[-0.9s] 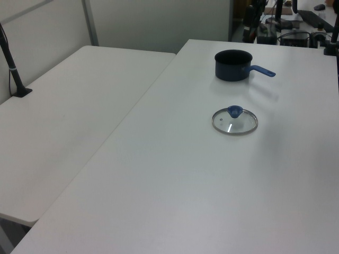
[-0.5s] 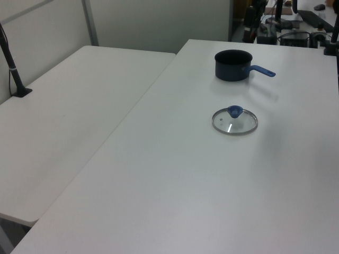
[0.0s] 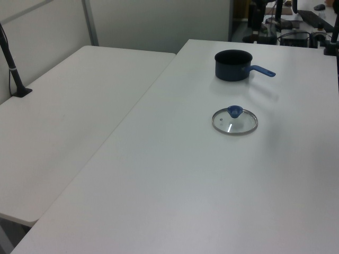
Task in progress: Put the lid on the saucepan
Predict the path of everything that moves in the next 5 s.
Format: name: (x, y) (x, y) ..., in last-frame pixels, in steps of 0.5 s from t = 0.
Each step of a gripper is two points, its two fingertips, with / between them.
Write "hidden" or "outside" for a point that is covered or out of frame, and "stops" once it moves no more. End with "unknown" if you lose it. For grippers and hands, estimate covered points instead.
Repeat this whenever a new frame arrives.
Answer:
glass lid with blue knob: (235, 121) (235, 121) (233, 121) (232, 121) (232, 121) (230, 99) (233, 55) (230, 42) (231, 49) (231, 55) (233, 54)
gripper: (257, 31)/(255, 41) (253, 72)/(247, 83) (238, 110)/(229, 122) (235, 106)/(226, 118) (235, 108)/(227, 118) (234, 95)/(227, 103) (237, 38)/(229, 44) (235, 32)/(227, 38) (236, 40)/(228, 46) (236, 46)/(228, 52) (236, 45)/(228, 52)

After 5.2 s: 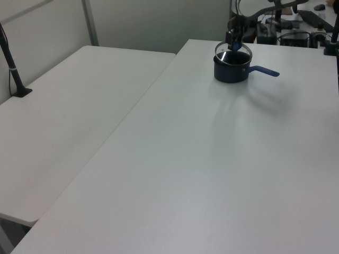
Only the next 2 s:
gripper: (238, 43)/(230, 49) (240, 43)/(232, 49) (242, 39)/(230, 48) (254, 17)/(242, 26) (256, 24)/(244, 33)

